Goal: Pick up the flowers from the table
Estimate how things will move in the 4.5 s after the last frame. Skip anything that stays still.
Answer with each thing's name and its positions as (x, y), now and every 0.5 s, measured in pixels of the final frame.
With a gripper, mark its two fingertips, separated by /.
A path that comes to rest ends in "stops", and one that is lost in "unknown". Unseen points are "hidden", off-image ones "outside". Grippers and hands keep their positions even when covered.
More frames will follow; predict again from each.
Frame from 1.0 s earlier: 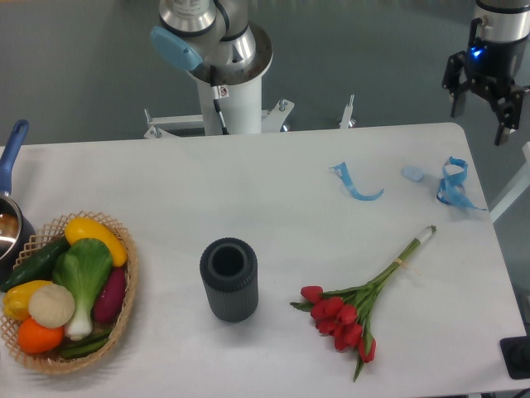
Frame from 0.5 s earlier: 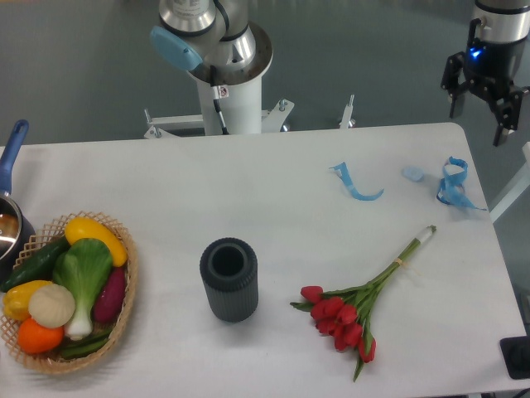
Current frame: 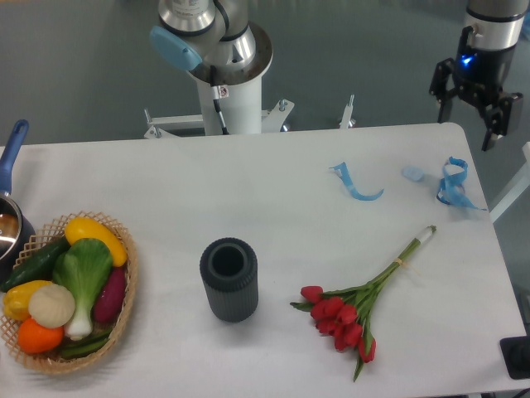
bouquet of red tulips: (361, 299) (361, 299) (361, 299) (361, 299) (361, 299) (361, 299) (361, 299) (359, 297) (363, 292) (336, 290)
gripper: (484, 146)/(443, 121) (452, 183)/(409, 158) (423, 240)/(379, 215) (408, 266)/(368, 241) (394, 279)/(357, 252) (395, 290)/(358, 264) (388, 296)/(357, 273) (381, 290)/(367, 280) (381, 281)/(373, 276) (358, 274)/(349, 269)

